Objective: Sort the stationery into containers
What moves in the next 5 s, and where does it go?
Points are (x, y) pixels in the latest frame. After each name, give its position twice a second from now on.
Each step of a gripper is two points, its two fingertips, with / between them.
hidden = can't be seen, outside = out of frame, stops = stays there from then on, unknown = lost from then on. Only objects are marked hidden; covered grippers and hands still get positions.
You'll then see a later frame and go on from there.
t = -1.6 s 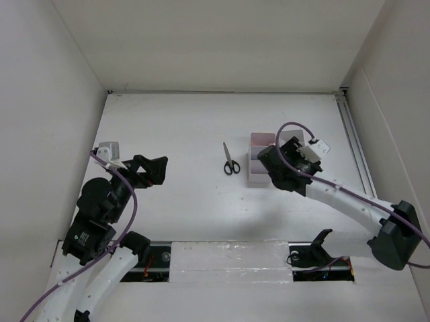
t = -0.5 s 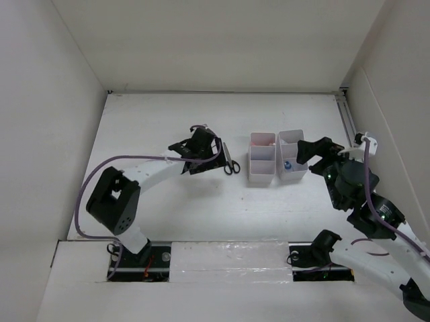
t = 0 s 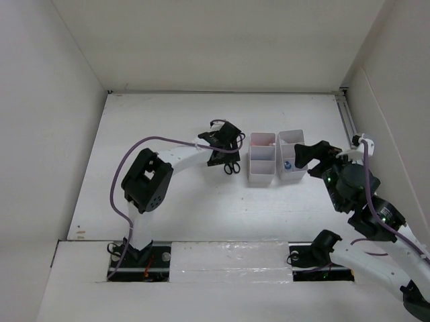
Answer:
black-handled scissors: (230, 160) (230, 161) (229, 161) (225, 161) (219, 164) (214, 165) (214, 160) (214, 161) (213, 159) (219, 158) (244, 146)
robot's left gripper: (218, 162)/(233, 160) (214, 166)/(226, 164) (214, 169)/(224, 167) (217, 167)/(221, 167) (216, 168)/(217, 168) (204, 172)/(205, 172) (199, 163)/(200, 163) (204, 171)/(205, 171) (202, 170)/(203, 170) (187, 169)/(212, 168) (173, 171)/(199, 169)
robot's right gripper: (296, 143)/(317, 150) (295, 145)/(316, 150) (293, 146)/(315, 150) (292, 146)/(314, 150) (292, 147)/(312, 150) (263, 153)/(281, 148) (228, 153)/(240, 147) (210, 151)/(221, 145) (207, 154)/(208, 154) (209, 155)/(209, 155) (239, 139)/(239, 139)

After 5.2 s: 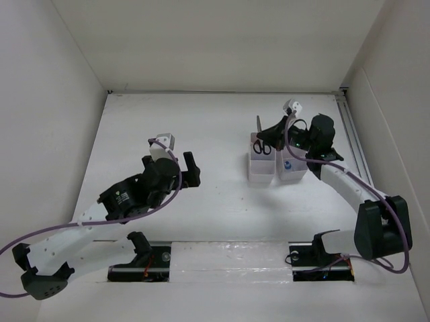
black-handled scissors: (261, 138) (262, 149) (260, 155) (259, 158) (259, 158) (259, 158) (259, 158) (258, 160) (258, 162) stops
robot's right gripper: (256, 135)/(256, 135) (257, 145)/(257, 145) (254, 152)/(254, 152) (254, 154)/(254, 154) (253, 154)/(253, 154) (253, 155)/(253, 155) (253, 154)/(253, 154) (252, 155)/(252, 155) (252, 156)/(253, 156) (251, 156)/(252, 155) (253, 151)/(254, 149)

